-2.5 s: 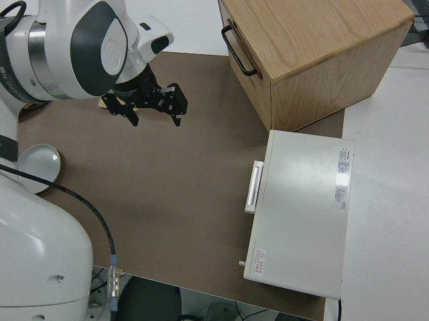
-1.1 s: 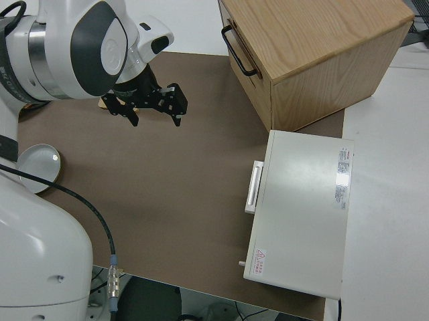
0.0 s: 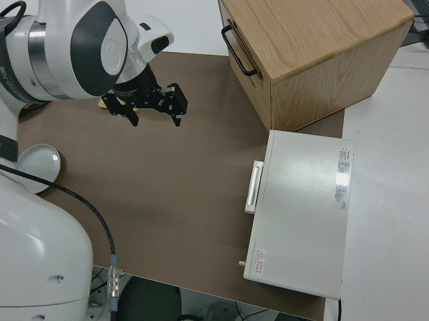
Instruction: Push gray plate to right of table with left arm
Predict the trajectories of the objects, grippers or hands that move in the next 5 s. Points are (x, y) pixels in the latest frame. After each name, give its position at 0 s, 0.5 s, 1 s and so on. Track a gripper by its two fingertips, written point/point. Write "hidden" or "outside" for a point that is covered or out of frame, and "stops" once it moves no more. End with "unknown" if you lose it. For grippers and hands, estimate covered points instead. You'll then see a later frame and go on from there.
gray plate: (38, 169) (38, 169) (38, 169) (38, 169) (38, 169) (38, 169) (39, 169) (40, 169) (41, 169) (49, 170) (56, 170)
left gripper: outside outside outside outside (15, 163)/(3, 169) (19, 166)/(8, 171) (24, 169)/(15, 173) (23, 169)/(17, 173) (22, 170)/(20, 173) (30, 171)/(28, 173) (38, 171)/(36, 173)

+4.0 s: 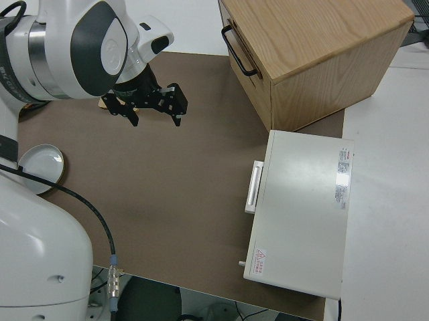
gray plate: (41, 169) (49, 170) (56, 170) (65, 171) (90, 179) (112, 184) (132, 188) (146, 190) (148, 189) stops
left gripper: (22, 170)/(20, 173) (30, 171)/(28, 173) (38, 171)/(36, 173) (47, 172)/(44, 174) (70, 181)/(67, 183) (91, 187)/(88, 189) (110, 192)/(107, 194) (124, 194)/(119, 196) (129, 190)/(116, 194) (133, 187)/(113, 193) (117, 174)/(93, 179)

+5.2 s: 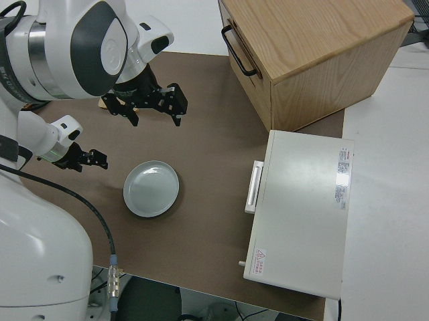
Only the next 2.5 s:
left gripper: (107, 167)/(81, 171) (66, 149)/(44, 154) (25, 130)/(8, 137) outside outside outside

